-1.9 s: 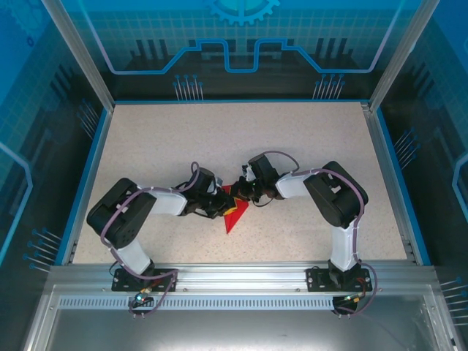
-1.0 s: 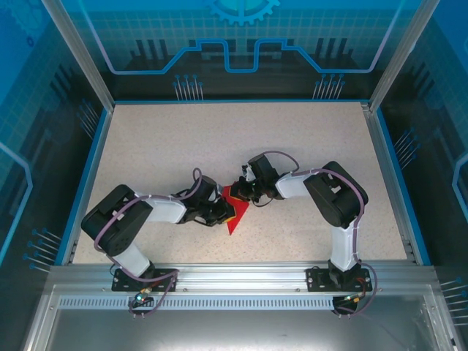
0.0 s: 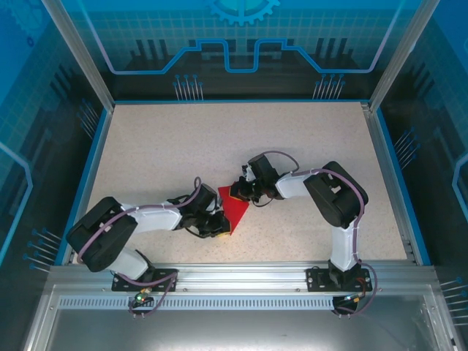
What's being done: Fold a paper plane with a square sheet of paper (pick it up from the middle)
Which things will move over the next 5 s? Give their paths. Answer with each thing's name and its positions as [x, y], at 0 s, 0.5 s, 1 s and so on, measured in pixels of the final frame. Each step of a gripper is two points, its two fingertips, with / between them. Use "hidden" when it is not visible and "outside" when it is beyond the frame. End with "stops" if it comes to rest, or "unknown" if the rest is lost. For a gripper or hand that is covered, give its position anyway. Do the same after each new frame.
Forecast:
robot's left gripper: [228, 232]/[230, 232] [234, 224]/[236, 223] [229, 232]/[232, 231] [225, 230]/[227, 229] [207, 210]/[209, 209] [207, 211]/[210, 209] [208, 208]/[211, 206] [214, 204]/[218, 201] [227, 198]/[230, 197] [225, 202]/[227, 201] [225, 204]/[227, 204]
robot's right gripper: [230, 195]/[231, 196] [230, 195]/[231, 196] [230, 196]/[231, 196] [230, 195]/[231, 196] [229, 193]/[232, 194] [227, 206]/[229, 207] [228, 205]/[230, 206] [236, 195]/[241, 197] [244, 201]/[250, 204] stops

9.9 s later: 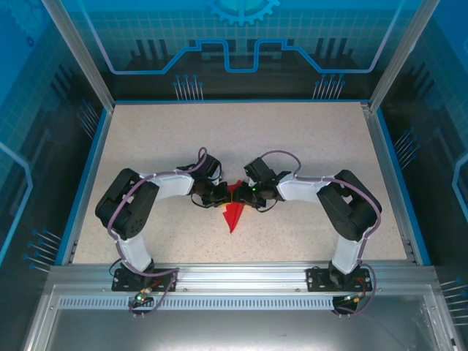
robot's left gripper: [229, 204]/[230, 203] [228, 204]/[229, 203] [225, 204]/[226, 203] [224, 204]/[225, 203] [223, 204]/[225, 203] [224, 202]/[226, 201] [222, 200]/[225, 199] [220, 201]/[223, 200] [206, 188]/[210, 186] [182, 194]/[187, 191] [177, 199]/[184, 195]
robot's right gripper: [235, 200]/[243, 203] [234, 200]/[242, 203] [235, 201]/[243, 204] [236, 201]/[244, 205] [236, 199]/[243, 204] [235, 201]/[242, 205] [233, 200]/[239, 203] [229, 202]/[231, 203] [243, 183]/[243, 183] [258, 195]/[259, 194] [231, 208]/[246, 202]

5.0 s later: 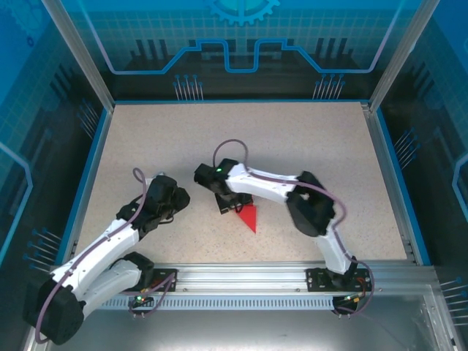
robot's left gripper: [177, 199]/[184, 195] [201, 202]/[208, 198] [217, 203]/[222, 201] [219, 203]/[224, 200] [219, 203]/[224, 200] [218, 203]/[224, 200] [221, 204]/[228, 201] [222, 207]/[230, 203] [231, 205]/[234, 203] [231, 204]/[231, 204] [231, 200]/[232, 200]
robot's right gripper: [231, 208]/[246, 202] [247, 198]/[250, 199] [239, 199]/[240, 199] [244, 209]/[245, 210] [243, 201]/[245, 201] [243, 215]/[245, 215] [247, 217]/[249, 217] [247, 217]/[249, 217] [247, 216]/[249, 217] [248, 212]/[253, 212] [243, 218]/[251, 214]

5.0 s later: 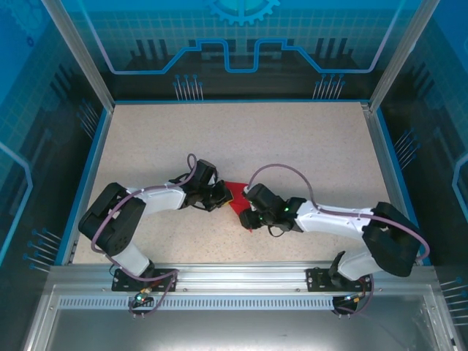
robot's left gripper: [231, 200]/[232, 200] [231, 200]/[231, 199] [231, 200]/[231, 200] [230, 200]/[231, 200] [230, 200]/[231, 199] [216, 197]/[227, 189] [214, 194]/[224, 187] [224, 195]/[233, 188] [236, 198]/[244, 193] [238, 196]/[247, 191] [239, 197]/[248, 192]
robot's right gripper: [243, 218]/[251, 214] [234, 221]/[244, 213] [238, 220]/[245, 214] [241, 218]/[245, 214] [243, 216]/[243, 216] [245, 218]/[245, 218] [243, 217]/[243, 217] [241, 212]/[241, 212] stops

